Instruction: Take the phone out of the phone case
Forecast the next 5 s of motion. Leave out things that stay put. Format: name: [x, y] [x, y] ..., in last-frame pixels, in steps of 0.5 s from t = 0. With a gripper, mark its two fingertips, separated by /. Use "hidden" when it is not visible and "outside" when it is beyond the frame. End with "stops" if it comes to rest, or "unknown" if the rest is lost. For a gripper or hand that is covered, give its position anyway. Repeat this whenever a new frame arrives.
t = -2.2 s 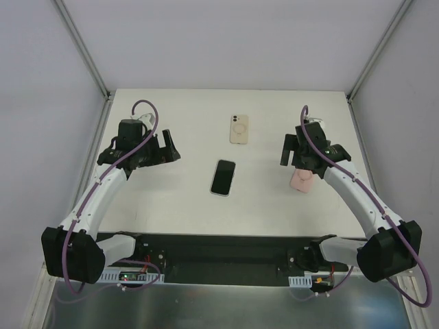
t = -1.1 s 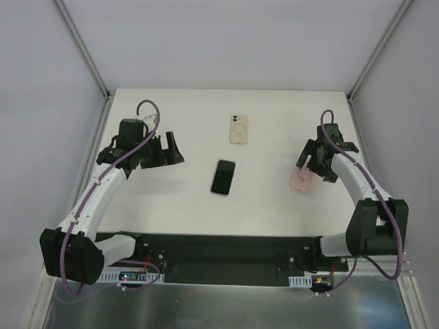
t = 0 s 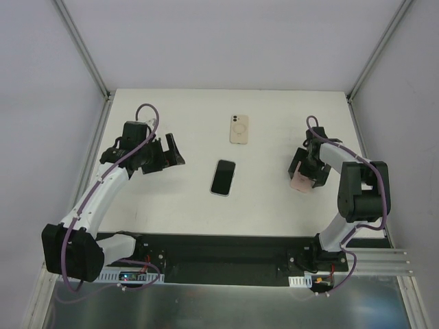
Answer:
pink phone case: [305, 175] [291, 177] [275, 179] [266, 181] [263, 182] [258, 181] [253, 181] [247, 170] [241, 158] [236, 145] [246, 150]
purple phone: [305, 175] [291, 177] [275, 179] [266, 181] [263, 182] [258, 181] [253, 181] [247, 170] [241, 158] [236, 145] [245, 150]
robot's left gripper: [163, 168]/[185, 162] [185, 154]/[206, 148] [206, 165]/[225, 156] [240, 172]/[255, 162] [247, 174]/[261, 163] [255, 175]/[263, 169] [255, 172]/[257, 171] [248, 168]/[250, 166] [247, 167]/[248, 165] [241, 168]/[254, 158] [235, 149]/[245, 135]
robot's right gripper: [293, 177]/[313, 186] [290, 178]/[306, 184] [264, 182]/[280, 186] [259, 185]/[274, 190] [255, 184]/[270, 189] [251, 181]/[266, 185] [253, 179]/[273, 181] [240, 181]/[263, 174] [246, 180]/[255, 175] [253, 178]/[255, 177] [269, 169]/[271, 169]

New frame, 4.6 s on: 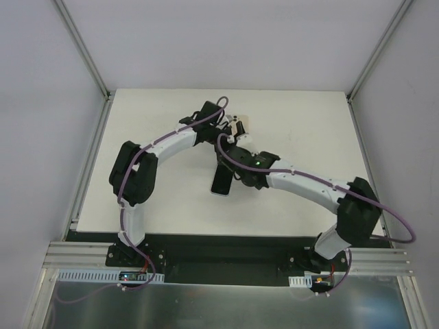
pink phone case: [235, 143] [249, 152] [250, 153] [243, 146] [238, 141] [235, 138] [234, 138] stops
purple phone: [235, 143] [248, 152] [250, 153] [243, 146] [238, 141] [235, 138] [234, 138] stops
robot's left gripper: [239, 165]/[255, 151] [234, 151]/[243, 137] [229, 148]/[237, 136] [233, 146]/[233, 132] [238, 140]/[237, 128] [239, 134]/[239, 132] [239, 137]/[239, 135] [236, 138]/[236, 137] stops
robot's right gripper: [257, 175]/[259, 174] [266, 170]/[268, 170] [253, 158]/[254, 158] [246, 151]/[246, 152] [240, 148]/[240, 149] [237, 141]/[237, 142] [247, 143]/[258, 154] [249, 152]/[266, 161] [250, 158]/[269, 166] [250, 153]/[269, 160] [246, 156]/[266, 164]

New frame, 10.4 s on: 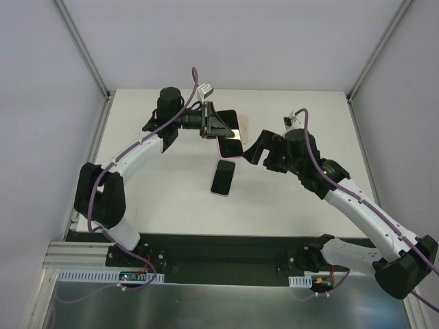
pink phone case: [229, 134] [228, 130] [226, 126] [234, 127] [242, 128] [258, 139] [263, 159] [268, 177] [265, 176] [265, 172] [260, 171]
purple phone: [229, 134] [228, 130] [226, 126] [233, 127] [241, 128] [257, 139] [263, 159] [267, 177] [264, 176] [264, 172] [260, 171]
robot's left gripper: [234, 135]/[235, 134] [234, 133]/[234, 132] [233, 128]/[234, 127] [233, 127]/[233, 126] [239, 134]/[240, 131] [239, 155]/[246, 145] [237, 161]/[245, 150] [235, 162]/[243, 151] [235, 165]/[243, 155] [237, 177]/[247, 166] [241, 175]/[251, 166]
robot's right gripper: [244, 154]/[265, 160] [237, 151]/[248, 159] [229, 145]/[231, 154] [227, 142]/[228, 147] [235, 146]/[236, 147] [281, 158]/[282, 158] [277, 187]/[279, 187] [268, 189]/[275, 188] [267, 185]/[271, 185] [265, 184]/[267, 184] [258, 181]/[260, 181]

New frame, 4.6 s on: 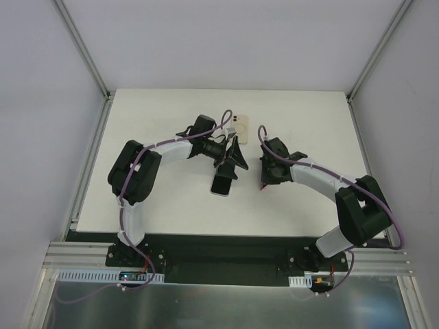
pink phone case: [264, 172] [259, 170] [254, 169] [252, 168] [252, 169] [254, 175] [277, 160] [300, 153] stops
purple phone: [263, 172] [258, 170] [253, 169] [250, 168] [244, 169] [240, 173] [214, 150] [165, 138] [152, 139] stops
robot's left gripper: [239, 177]/[249, 167] [242, 172]/[252, 164] [241, 178]/[253, 175] [245, 176]/[250, 176] [242, 176]/[246, 177] [238, 178]/[239, 179] [217, 157]/[218, 157] [163, 141]/[164, 141] [147, 144]/[150, 145] [143, 146]/[166, 148] [158, 152]/[182, 149]
robot's right gripper: [263, 184]/[265, 183] [255, 181]/[257, 181] [250, 181]/[252, 181] [250, 181]/[251, 181] [249, 182]/[251, 182] [251, 188]/[252, 188] [273, 174]/[275, 175] [292, 155]/[303, 161] [290, 149]/[310, 158] [251, 151]/[272, 153] [233, 132]/[254, 134]

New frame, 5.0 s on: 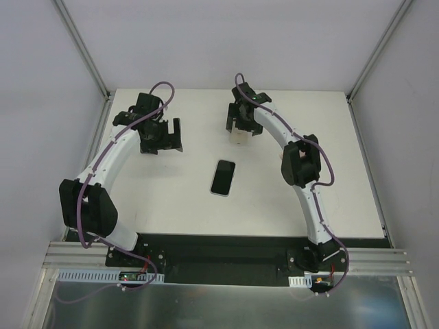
phone in beige case: [239, 129] [239, 129] [241, 129] [244, 139] [250, 156] [252, 169] [251, 171] [244, 172] [233, 163] [225, 154] [236, 155]
robot's left gripper: [159, 152]/[183, 150] [163, 155]/[186, 152] [166, 154]/[189, 151] [178, 155]/[198, 151] [219, 163]/[233, 153] [235, 162]/[245, 151] [243, 171]/[252, 163] [245, 172]/[246, 171] [239, 170]/[241, 169] [238, 169]/[240, 168] [233, 171]/[248, 161]
robot's right gripper: [233, 131]/[253, 134] [232, 137]/[252, 139] [234, 138]/[252, 139] [242, 146]/[259, 147] [249, 167]/[265, 171] [244, 176]/[260, 182] [242, 177]/[258, 183] [240, 173]/[263, 176] [234, 180]/[250, 175] [236, 177]/[242, 175] [248, 175]/[249, 174]

